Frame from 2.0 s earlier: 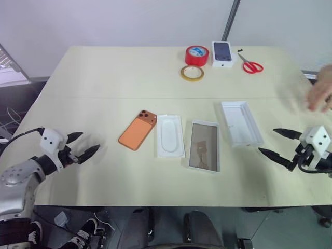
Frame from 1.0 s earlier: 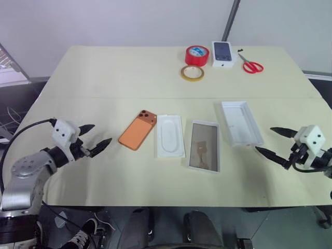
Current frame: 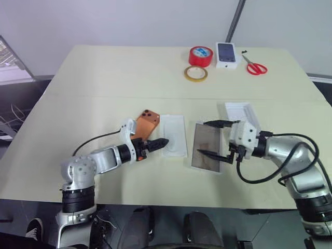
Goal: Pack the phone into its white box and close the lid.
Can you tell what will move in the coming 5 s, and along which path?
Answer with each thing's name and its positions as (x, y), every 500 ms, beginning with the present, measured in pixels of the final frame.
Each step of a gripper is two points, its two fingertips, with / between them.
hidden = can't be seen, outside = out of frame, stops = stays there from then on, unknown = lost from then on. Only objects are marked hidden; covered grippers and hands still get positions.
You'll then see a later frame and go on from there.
white insert tray: (174, 136) (175, 136) (183, 135) (170, 127) (176, 124) (185, 123) (194, 121) (194, 132) stops
white box base with brown interior: (207, 147) (209, 148) (211, 148) (211, 147) (207, 144) (201, 139) (196, 134) stops
left gripper: (167, 141)/(169, 141) (171, 136)/(174, 133) (172, 140)/(173, 139) (159, 133)/(161, 131) (165, 130)/(167, 129) (174, 129)/(175, 127) (182, 128)/(184, 126) (185, 132)/(189, 130) (150, 113)/(163, 118) (140, 113)/(153, 120) (137, 117)/(147, 123)
right gripper: (203, 123)/(197, 150) (201, 121)/(194, 147) (202, 122)/(194, 148) (200, 161)/(200, 181) (209, 154)/(208, 166) (218, 142)/(215, 156) (227, 131)/(223, 146) (223, 124)/(217, 139) (190, 130)/(189, 131) (194, 134)/(194, 135) (183, 134)/(182, 135)

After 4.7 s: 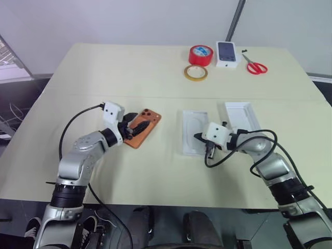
orange phone: (142, 129) (141, 129) (140, 129) (139, 128) (140, 127) (141, 126) (140, 127) (143, 128) (149, 131) (159, 117) (167, 119)
white insert tray: (196, 133) (195, 133) (194, 132) (193, 132) (193, 132) (193, 132) (193, 132) (194, 132) (195, 132) (183, 133) (178, 134)
white box base with brown interior: (196, 134) (195, 134) (194, 133) (193, 133) (193, 133) (193, 133) (193, 133) (194, 133) (195, 133) (183, 134) (178, 135)
left gripper: (138, 114)/(150, 121) (136, 120)/(145, 124) (133, 127)/(140, 128) (136, 131)/(140, 130) (141, 133)/(144, 132) (143, 135)/(145, 134) (144, 135)/(146, 134) (147, 136)/(150, 135) (153, 138)/(155, 137) (163, 126)/(166, 125) (171, 127)/(174, 126)
right gripper: (195, 135)/(193, 136) (175, 134)/(174, 135) (155, 132)/(155, 134) (148, 131)/(147, 133) (151, 132)/(150, 133) (155, 132)/(155, 134) (167, 133)/(166, 142) (184, 142)/(182, 156) (194, 151)/(194, 158) (182, 153)/(182, 156) (189, 143)/(187, 152)

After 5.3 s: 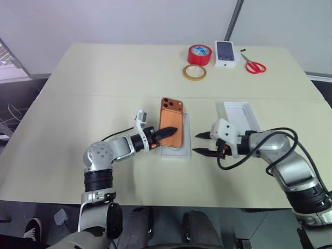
orange phone: (171, 122) (172, 127) (174, 127) (175, 128) (177, 127) (178, 128) (179, 128) (179, 129) (181, 128) (180, 127) (180, 132)
white insert tray: (176, 134) (177, 134) (179, 135) (179, 135) (180, 135) (182, 136) (182, 136) stops
white box base with brown interior: (176, 135) (177, 135) (179, 136) (179, 136) (180, 136) (182, 137) (182, 137) stops
left gripper: (175, 130)/(178, 129) (176, 133)/(180, 131) (173, 133)/(177, 130) (171, 131)/(175, 129) (178, 126)/(182, 123) (180, 132)/(184, 130) (178, 133)/(182, 131) (176, 134)/(180, 132) (174, 135)/(177, 134) (173, 134)/(176, 132) (173, 139)/(176, 138)
right gripper: (195, 136)/(192, 149) (195, 132)/(191, 145) (193, 129)/(189, 142) (193, 125)/(189, 137) (193, 121)/(188, 133) (199, 120)/(193, 131) (199, 119)/(194, 130) (198, 119)/(193, 130) (199, 119)/(194, 130) (201, 119)/(196, 131) (206, 118)/(200, 129)

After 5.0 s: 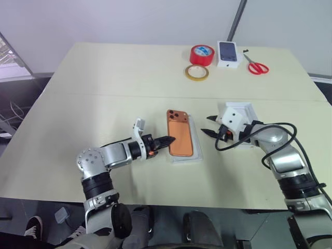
orange phone: (179, 133) (182, 137) (181, 137) (186, 139) (195, 142) (203, 144) (205, 144) (205, 143) (204, 142) stops
white insert tray: (184, 137) (184, 137) (184, 137) (187, 139) (195, 142) (202, 144) (205, 144) (206, 144) (204, 143) stops
white box base with brown interior: (184, 139) (184, 139) (184, 139) (187, 140) (195, 143) (202, 145) (205, 145) (206, 144) (204, 143) stops
white box lid with phone picture: (245, 125) (245, 125) (245, 125) (246, 125) (248, 125) (248, 126) (248, 126) (247, 125) (245, 124) (243, 122) (238, 117)
left gripper: (173, 140)/(176, 138) (175, 142)/(178, 140) (165, 139)/(168, 138) (159, 135)/(160, 137) (177, 136)/(178, 138) (185, 136)/(187, 138) (179, 129)/(186, 136) (169, 118)/(180, 132) (162, 120)/(172, 138) (156, 122)/(165, 145) (153, 121)/(162, 145)
right gripper: (206, 118)/(201, 129) (206, 118)/(201, 129) (205, 120)/(202, 128) (207, 129)/(206, 131) (212, 140)/(212, 142) (221, 139)/(219, 143) (229, 124)/(223, 132) (239, 107)/(225, 122) (230, 117)/(221, 126) (221, 126)/(217, 130) (221, 125)/(219, 126)

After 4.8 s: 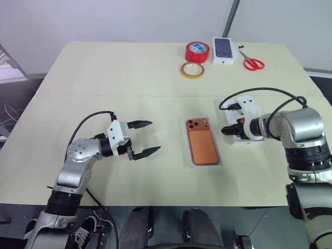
white box lid with phone picture: (242, 122) (230, 110) (203, 95) (180, 118) (181, 136) (194, 136) (194, 136) (190, 136) (193, 136) (203, 139) (208, 140)
left gripper: (153, 122)/(161, 147) (153, 120)/(163, 143) (150, 119)/(161, 137) (151, 115)/(162, 132) (168, 125)/(173, 132) (191, 133)/(193, 134) (190, 128)/(191, 129) (178, 125)/(179, 126) (177, 127)/(178, 128) (184, 133)/(185, 134) (188, 135)/(189, 136)
right gripper: (223, 130)/(221, 131) (218, 119)/(217, 120) (197, 108)/(195, 107) (179, 131)/(177, 129) (181, 142)/(178, 140) (204, 136)/(202, 134) (218, 127)/(217, 127) (214, 124)/(213, 125) (212, 126)/(211, 127) (217, 128)/(217, 129) (220, 131)/(220, 133)

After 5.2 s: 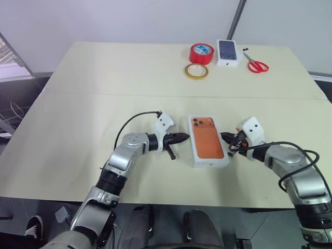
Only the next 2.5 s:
left gripper: (189, 135)/(190, 136) (189, 139)/(190, 140) (189, 142)/(190, 144) (195, 116)/(196, 117) (197, 121)/(203, 127) (191, 122)/(201, 134)
right gripper: (220, 133)/(220, 134) (222, 141)/(222, 142) (224, 147)/(223, 149) (225, 129)/(224, 130) (211, 146)/(208, 150) (211, 137)/(205, 145)

